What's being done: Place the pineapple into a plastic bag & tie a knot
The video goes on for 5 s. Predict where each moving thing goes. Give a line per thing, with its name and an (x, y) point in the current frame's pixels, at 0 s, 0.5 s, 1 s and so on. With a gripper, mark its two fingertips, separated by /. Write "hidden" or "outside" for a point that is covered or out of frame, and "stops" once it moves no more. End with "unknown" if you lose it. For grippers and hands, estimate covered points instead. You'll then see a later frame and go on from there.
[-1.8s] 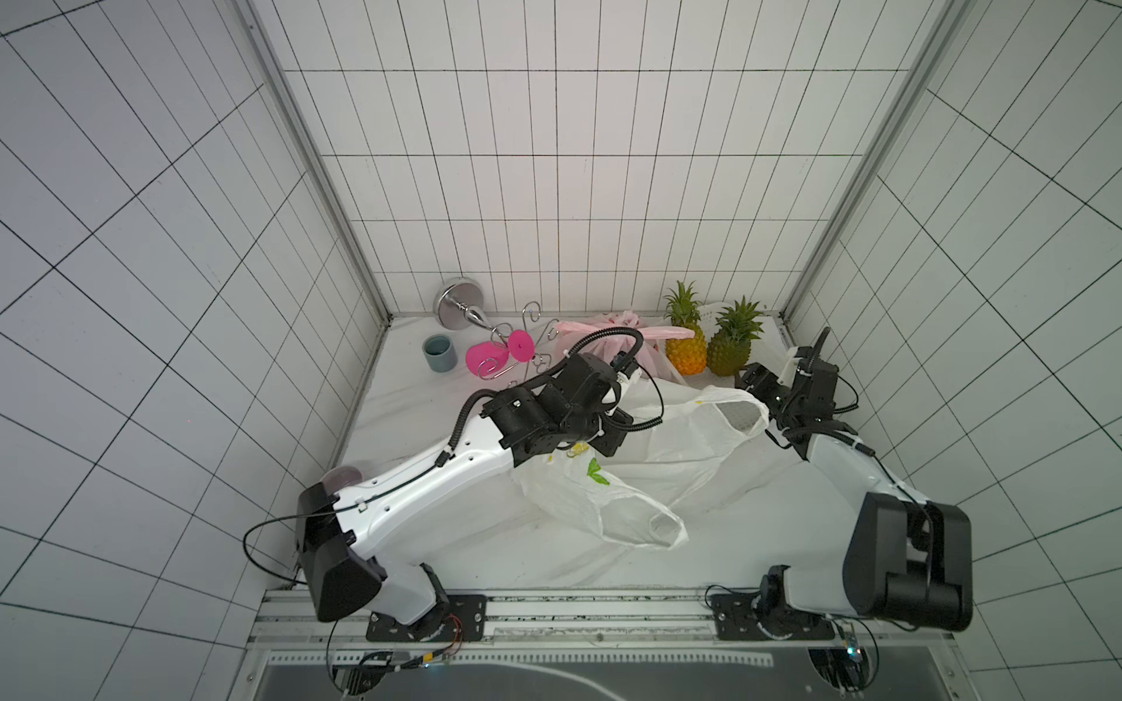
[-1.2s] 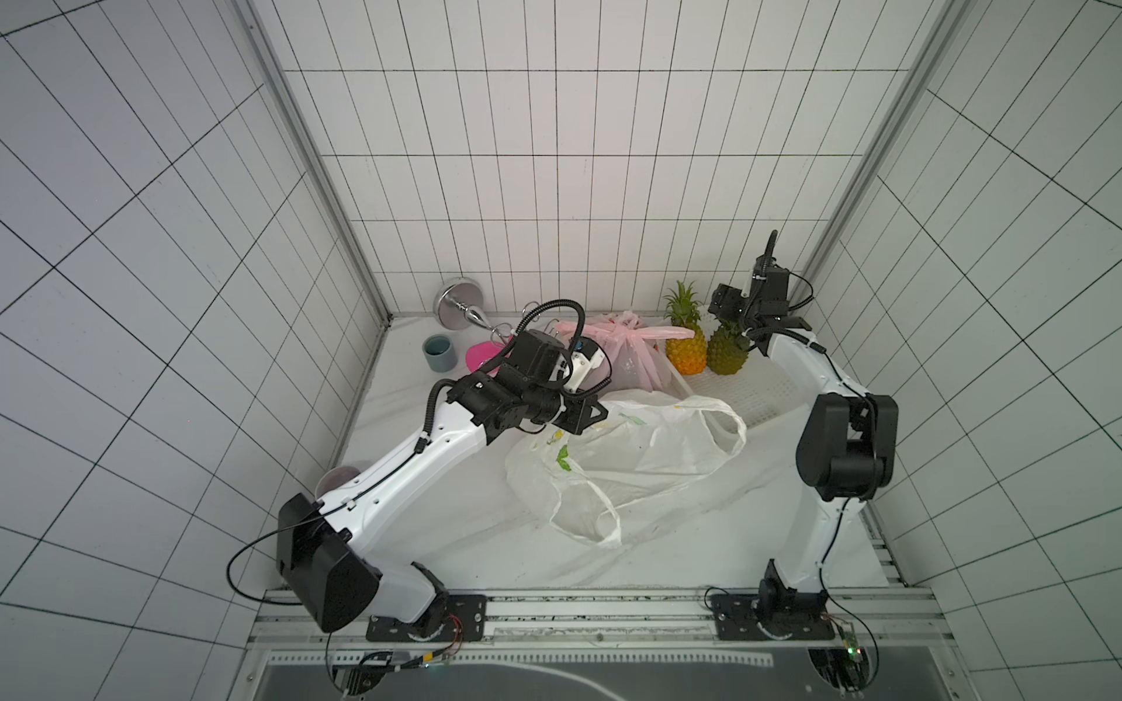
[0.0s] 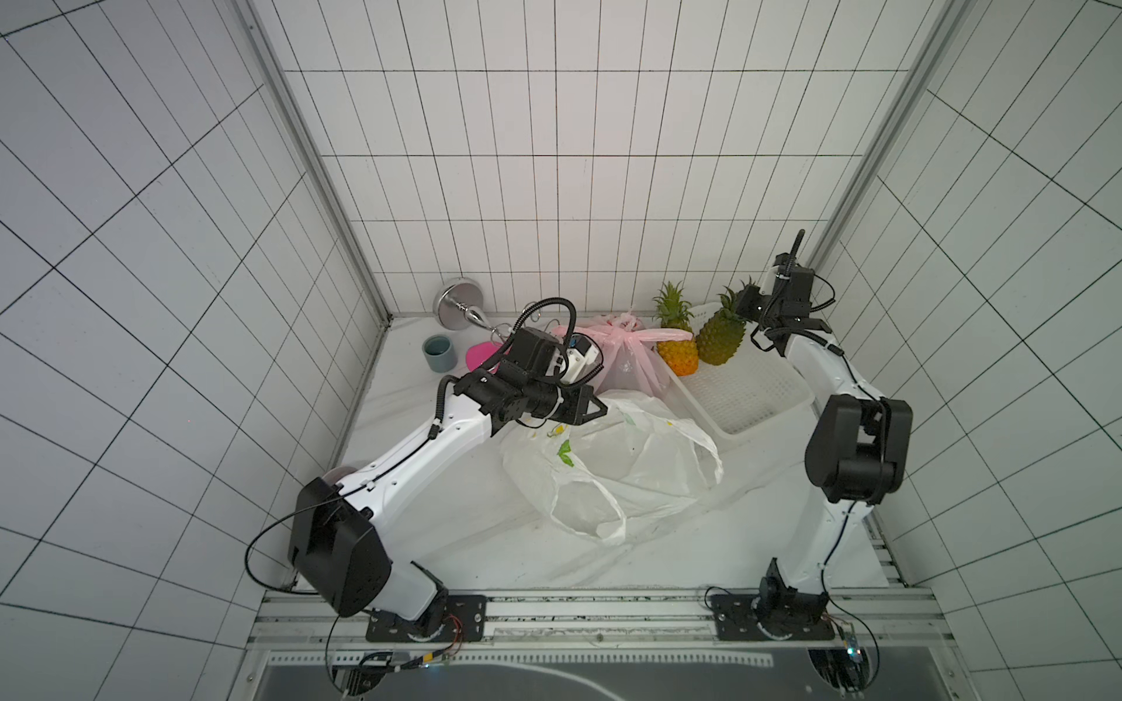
green pineapple: (726, 328) (736, 294) (696, 366) (669, 403) (658, 400) (646, 391) (633, 387) (654, 356) (683, 381) (675, 412) (652, 420)
white plastic bag: (610, 461) (614, 440) (601, 440) (594, 441) (587, 441) (575, 439) (572, 440) (584, 431) (587, 429) (590, 426) (602, 424)
robot's left gripper: (606, 411)/(606, 411) (607, 390)/(607, 389) (607, 385)/(607, 385) (609, 381)/(609, 381) (611, 385)/(612, 385) (601, 386)/(601, 386) (596, 401)/(596, 401) (595, 401)/(595, 401) (596, 394)/(597, 394) (596, 396)/(596, 395) (615, 400)/(615, 400)
robot's right gripper: (739, 292)/(742, 293) (773, 257)/(776, 258) (731, 322)/(733, 320) (680, 376)/(682, 373) (684, 362)/(687, 361) (649, 355)/(653, 353) (631, 354)/(634, 353) (681, 306)/(685, 305) (708, 340)/(711, 339) (689, 366)/(692, 364) (676, 387)/(678, 385)

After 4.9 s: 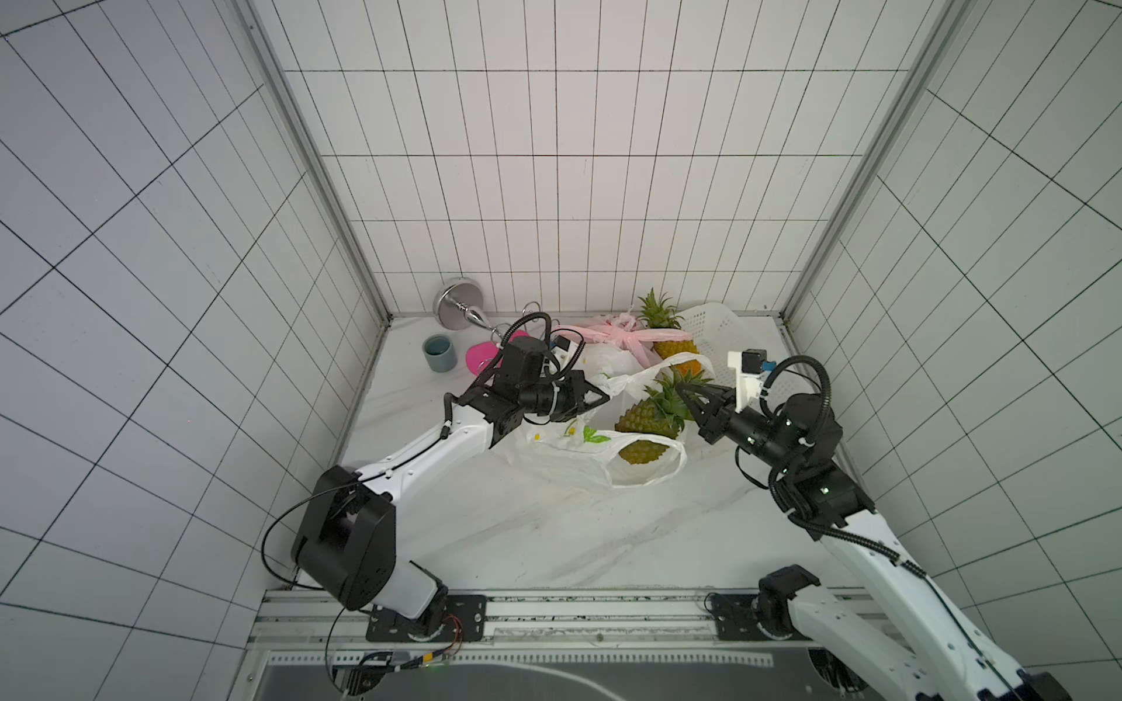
green pineapple: (652, 421) (652, 415) (638, 426) (612, 445) stops
yellow pineapple: (673, 343) (673, 343) (673, 343) (673, 343) (671, 343) (671, 343) (671, 343) (670, 341) (688, 341) (712, 340) (664, 411)
white plastic bag: (600, 424) (610, 426) (605, 435) (564, 454) (564, 473) (563, 471) stops
robot's left gripper: (609, 398)/(609, 398) (620, 398)/(620, 397) (628, 388)/(628, 388) (611, 421)/(611, 420) (591, 434)/(591, 434) (596, 431)/(597, 431) stops
robot's right gripper: (676, 385)/(678, 384) (682, 394)/(684, 394) (661, 411)/(663, 412) (628, 431)/(634, 432) (650, 392)/(668, 391) (696, 320)/(724, 328) (679, 349)/(711, 353) (652, 320)/(684, 320) (674, 312)/(683, 313) (720, 313)/(725, 315) (696, 363)/(701, 364)

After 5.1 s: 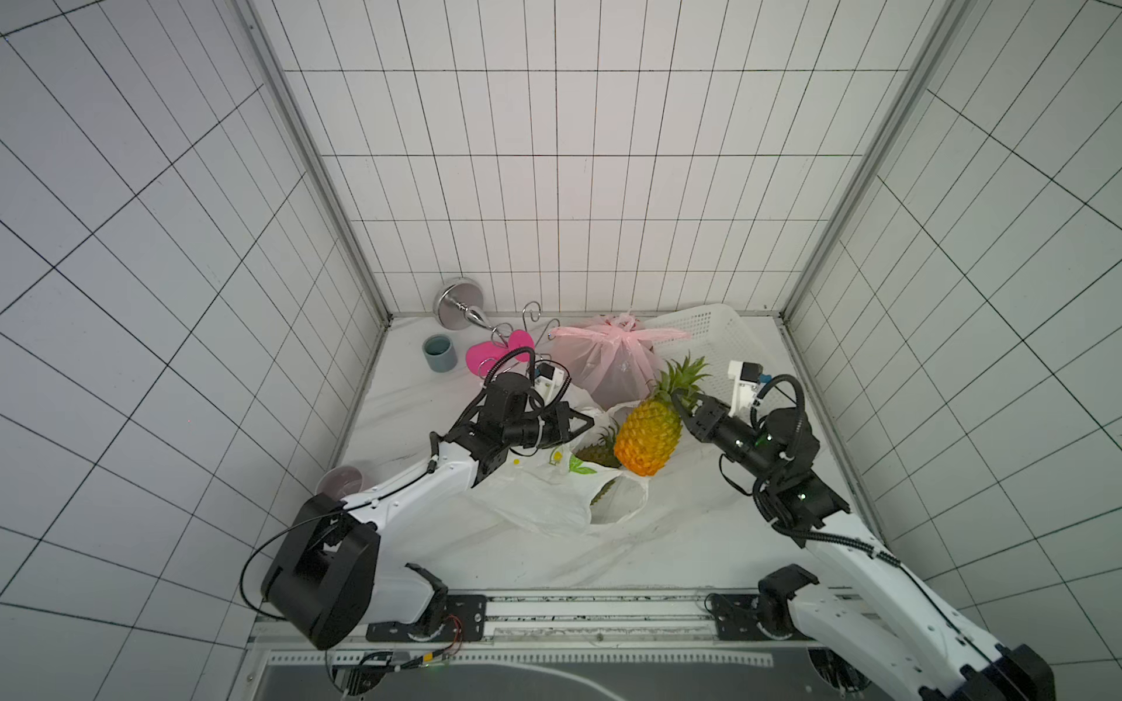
green pineapple: (608, 452) (605, 473) (605, 484) (593, 495) (594, 490) (604, 478) (606, 478) (610, 486) (611, 487) (613, 492) (617, 504)
yellow pineapple: (654, 426) (624, 452) (617, 441) (595, 444) (589, 432) (578, 434) (572, 440) (572, 442) stops
white plastic bag: (554, 470) (552, 476) (549, 481) (536, 487) (533, 484) (530, 482) (531, 482) (536, 496) (541, 497) (547, 498) (556, 499)
robot's left gripper: (593, 423)/(593, 423) (593, 427)/(594, 427) (586, 423)/(586, 423) (578, 415)/(578, 415) (582, 406)/(582, 406) (578, 394)/(578, 394) (549, 379)/(562, 375) (553, 457)/(578, 460) (567, 479)/(593, 485) (567, 476)/(591, 482) (569, 467)/(570, 467)
robot's right gripper: (673, 388)/(677, 390) (652, 417)/(656, 419) (639, 413)/(642, 415) (608, 425)/(611, 425) (604, 410)/(608, 409) (584, 415)/(589, 413) (575, 426)/(581, 423) (570, 427)/(575, 424) (569, 427)/(574, 425) (569, 427)/(574, 426) (577, 427)/(585, 424)

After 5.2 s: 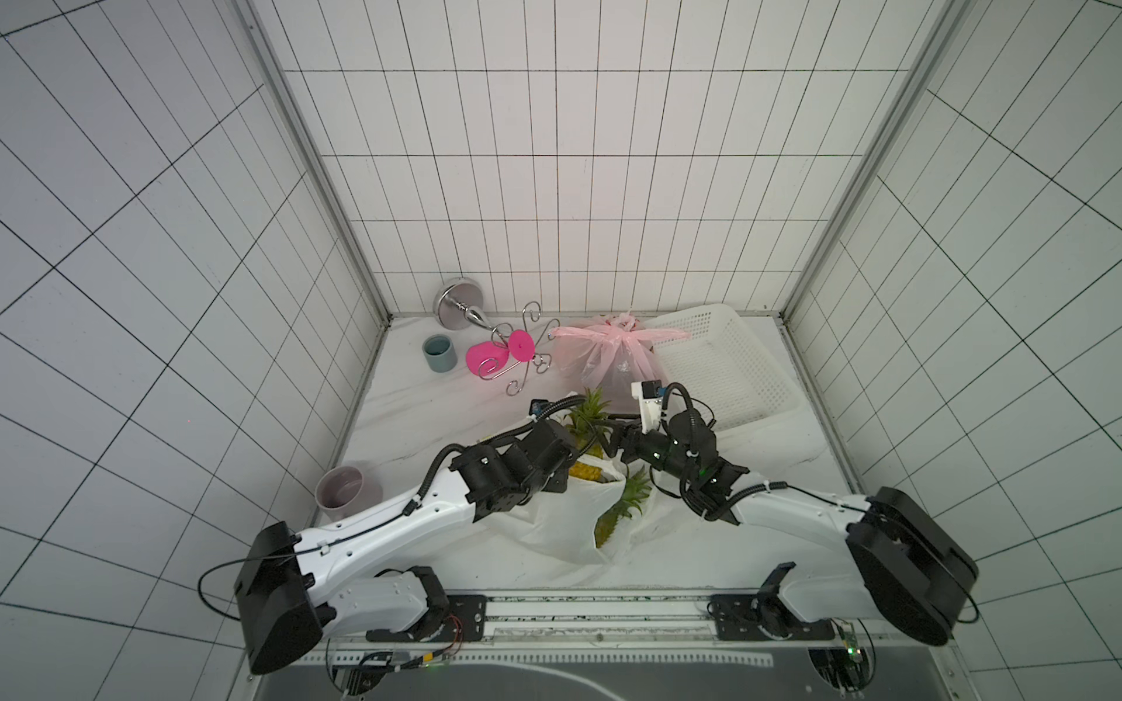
green pineapple: (619, 508) (618, 508) (618, 508) (612, 486) (599, 432) (582, 447) (582, 459) (583, 460) stops
yellow pineapple: (582, 445) (584, 445) (586, 445) (593, 439) (608, 425) (624, 459) (631, 473) stops
white plastic bag: (559, 499) (563, 498) (567, 497) (576, 475) (592, 422) (607, 439) (608, 447) stops
robot's left gripper: (553, 463)/(553, 463) (549, 462)/(550, 462) (549, 466)/(549, 466) (536, 449)/(536, 449) (508, 385)/(509, 385) (538, 412)/(538, 412) (544, 401)/(545, 401) (545, 401)/(545, 401) (545, 401)/(545, 401) (505, 354)/(545, 368) (568, 344)/(595, 381)
robot's right gripper: (590, 422)/(609, 417) (634, 429)/(656, 427) (641, 460)/(651, 459) (654, 410)/(655, 410) (675, 337)/(676, 337) (667, 330)/(677, 328) (653, 338)/(668, 325) (598, 411)/(611, 404) (595, 425)/(595, 425) (584, 387)/(584, 386) (591, 371)/(591, 370)

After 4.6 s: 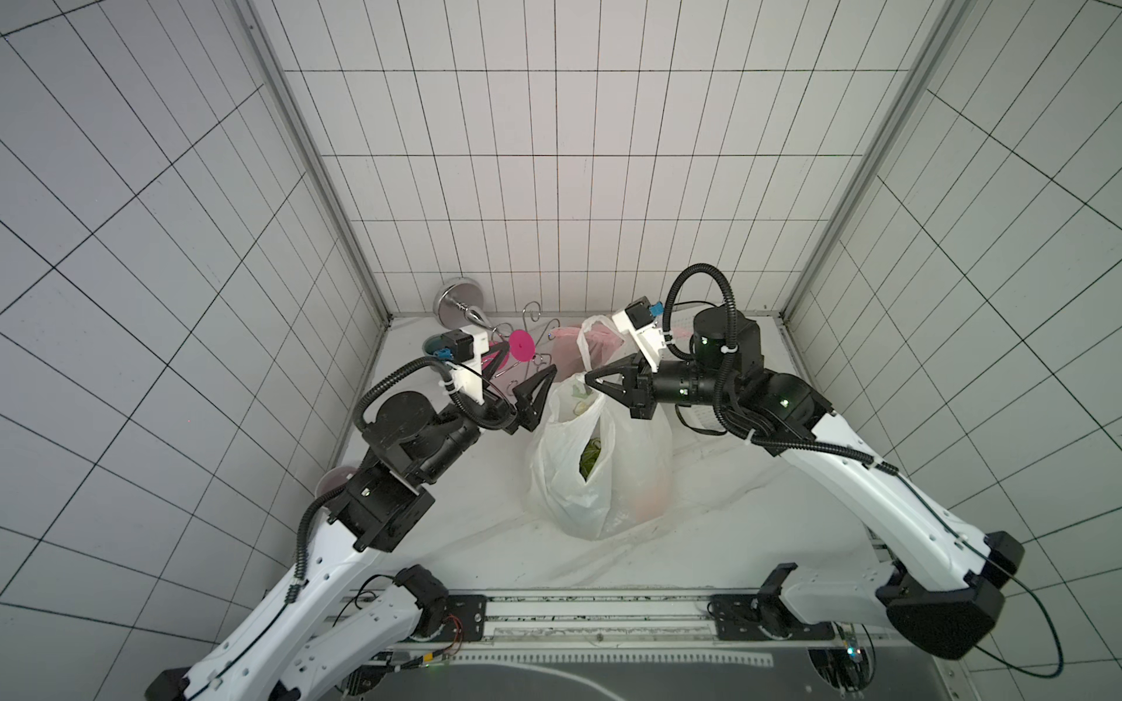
robot's left gripper: (510, 345)/(554, 367) (581, 350)/(602, 389) (606, 381)/(612, 397) (609, 392)/(609, 393) (599, 398)/(599, 398) (594, 396)/(594, 397) (590, 395)/(591, 395) (580, 371)/(580, 371) (592, 384)/(592, 384) (609, 396)/(609, 396) (606, 396)/(613, 407)
robot's right gripper: (585, 381)/(586, 380) (589, 369)/(590, 368) (589, 353)/(590, 352) (617, 322)/(651, 304) (580, 344)/(617, 320) (565, 350)/(599, 322) (595, 324)/(596, 323) (606, 345)/(606, 344) (574, 384)/(574, 383) (581, 384)/(581, 384) (588, 386)/(588, 385)

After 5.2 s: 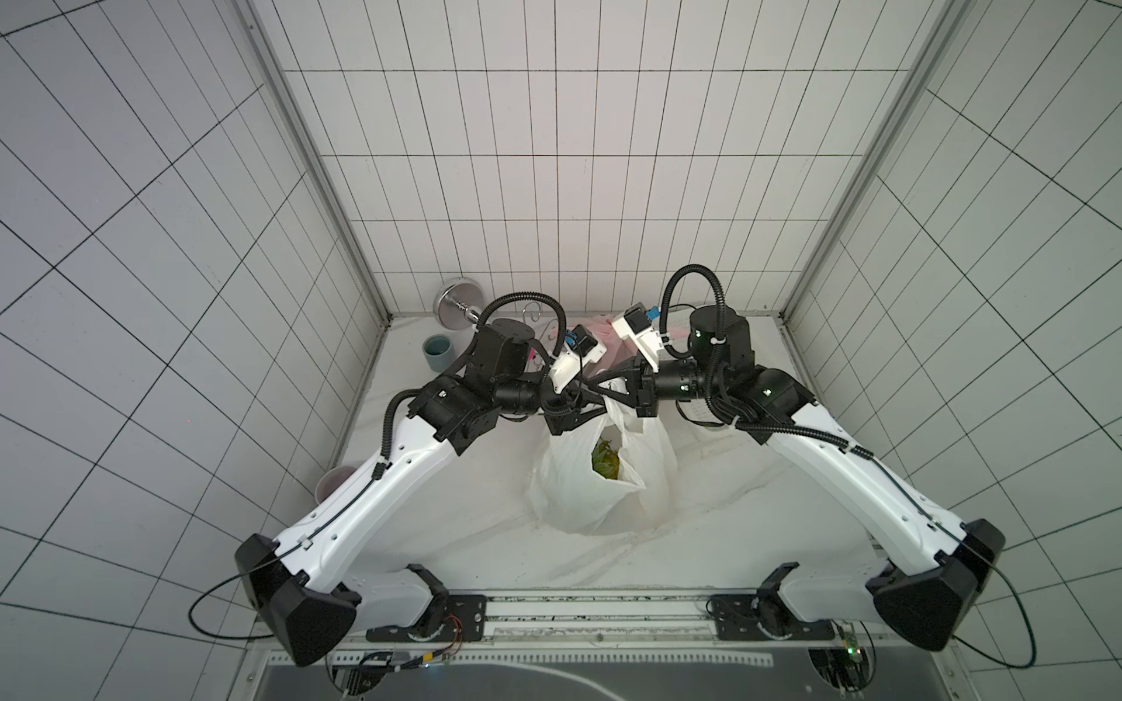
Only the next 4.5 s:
robot's left gripper: (604, 393)/(613, 407) (598, 391)/(606, 407) (622, 403)/(627, 413) (628, 397)/(629, 398) (628, 397)/(628, 397) (629, 400)/(629, 400) (629, 399)/(632, 406) (626, 410)/(630, 417) stops
robot's right gripper: (588, 386)/(588, 385) (588, 387)/(588, 386) (582, 377)/(582, 376) (581, 376)/(581, 375) (641, 353)/(648, 345) (623, 384)/(626, 380) (624, 381)/(624, 381) (631, 371)/(631, 370) (644, 370)/(645, 369) (628, 379)/(641, 374)

